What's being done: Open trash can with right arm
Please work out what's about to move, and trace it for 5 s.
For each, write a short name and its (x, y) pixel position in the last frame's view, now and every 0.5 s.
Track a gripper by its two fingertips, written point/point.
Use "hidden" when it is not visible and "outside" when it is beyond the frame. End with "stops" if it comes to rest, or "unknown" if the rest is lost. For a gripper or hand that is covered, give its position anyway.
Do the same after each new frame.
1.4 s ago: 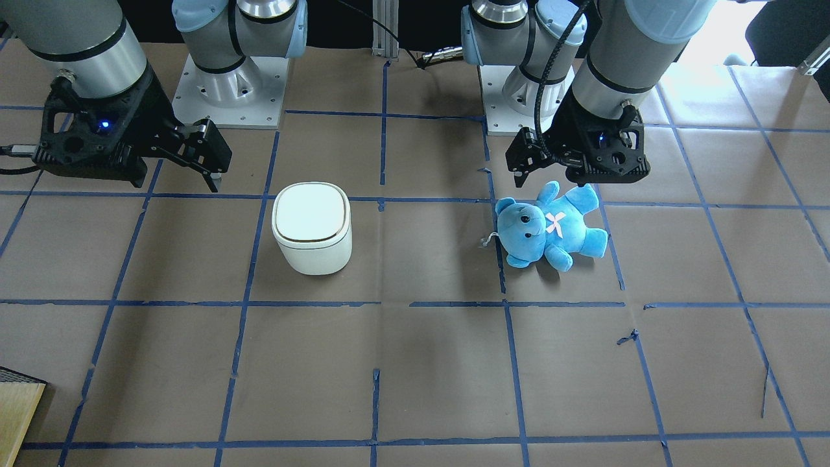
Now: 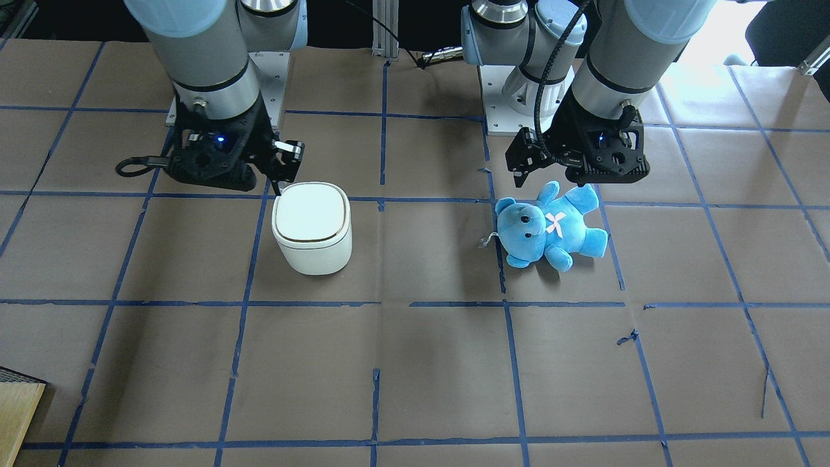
white trash can lid: (310, 211) (310, 211) (310, 211) (310, 212) (309, 213) (309, 214) (305, 211) (292, 198) stops
robot's right gripper: (280, 194)/(240, 189) (308, 179)/(308, 179) (310, 197)/(309, 197) (307, 210)/(307, 210) (306, 210)/(306, 210) (307, 212)/(306, 212) (302, 215)/(302, 215) (291, 202)/(291, 202) (257, 196)/(257, 196) (227, 186)/(207, 185) (232, 164)/(164, 159)

